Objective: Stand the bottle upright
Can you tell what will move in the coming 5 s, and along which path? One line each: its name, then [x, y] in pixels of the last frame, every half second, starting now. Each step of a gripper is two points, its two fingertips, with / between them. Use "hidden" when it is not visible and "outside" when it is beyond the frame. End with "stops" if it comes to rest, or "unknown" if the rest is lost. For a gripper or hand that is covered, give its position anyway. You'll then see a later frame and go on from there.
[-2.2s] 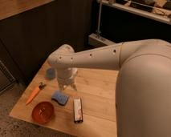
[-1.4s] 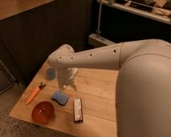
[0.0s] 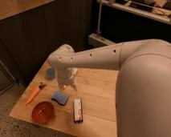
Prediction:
robot's right gripper: [59, 90]/[76, 88] [59, 90]/[76, 88] [58, 89]/[75, 87] [55, 84]/[72, 84] [54, 83]/[70, 85] [54, 83]/[69, 85] [54, 83]/[69, 85] [54, 83]/[70, 85] [54, 83]/[69, 85] [54, 83]/[69, 85] [53, 82]/[68, 81]

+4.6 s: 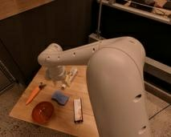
robot's right gripper: [54, 83]/[69, 85] [52, 81]/[68, 80] [52, 81]/[68, 78] [50, 85]/[64, 78] [49, 87]/[63, 79] [49, 86]/[59, 75] [49, 84]/[57, 73] [52, 80]/[56, 67] [59, 76]/[56, 65] [59, 76]/[54, 65] [60, 79]/[50, 71]

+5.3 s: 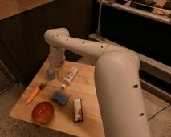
robot's right gripper: [60, 81]/[49, 72] [59, 85]/[46, 79] [63, 87]/[48, 82] [63, 87]/[49, 82] [64, 87]/[51, 83] [67, 88]/[54, 84] [66, 89]/[52, 86] [67, 91]/[53, 88] [66, 90]/[53, 87] [68, 88]/[55, 85] [67, 88]/[55, 84]

